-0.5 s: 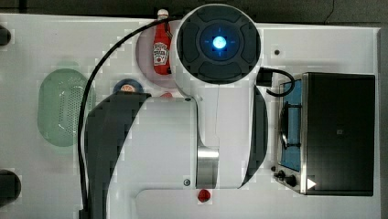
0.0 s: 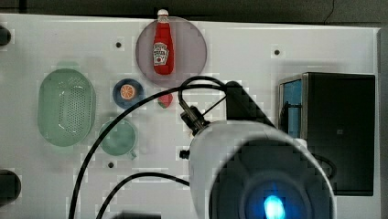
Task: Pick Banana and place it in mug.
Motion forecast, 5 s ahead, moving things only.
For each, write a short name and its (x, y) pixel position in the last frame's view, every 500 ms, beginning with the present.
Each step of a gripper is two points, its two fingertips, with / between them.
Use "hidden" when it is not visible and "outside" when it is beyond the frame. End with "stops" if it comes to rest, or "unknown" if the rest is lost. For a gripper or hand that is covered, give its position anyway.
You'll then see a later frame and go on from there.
yellow peeled banana: (198, 128) (198, 128) (198, 128) (198, 128) (198, 128) (198, 128) (201, 129) hidden hidden (152, 140) (115, 148)
gripper: (227, 161)/(198, 124) (228, 144)/(204, 114) (218, 147)/(199, 124) (217, 141)/(198, 122) (217, 140)/(201, 122) (208, 133)/(196, 121) (212, 132)/(203, 122) (217, 133)/(207, 122) (217, 140)/(204, 126) (163, 141)/(150, 128) (96, 166)/(85, 156)

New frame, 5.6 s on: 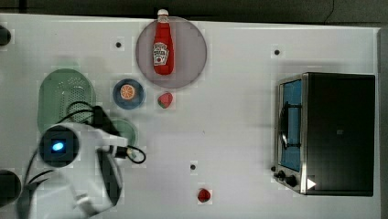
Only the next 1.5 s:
gripper: (108, 149)/(101, 138) (130, 156)/(119, 138) (127, 147)/(111, 122) (139, 143)/(120, 108)

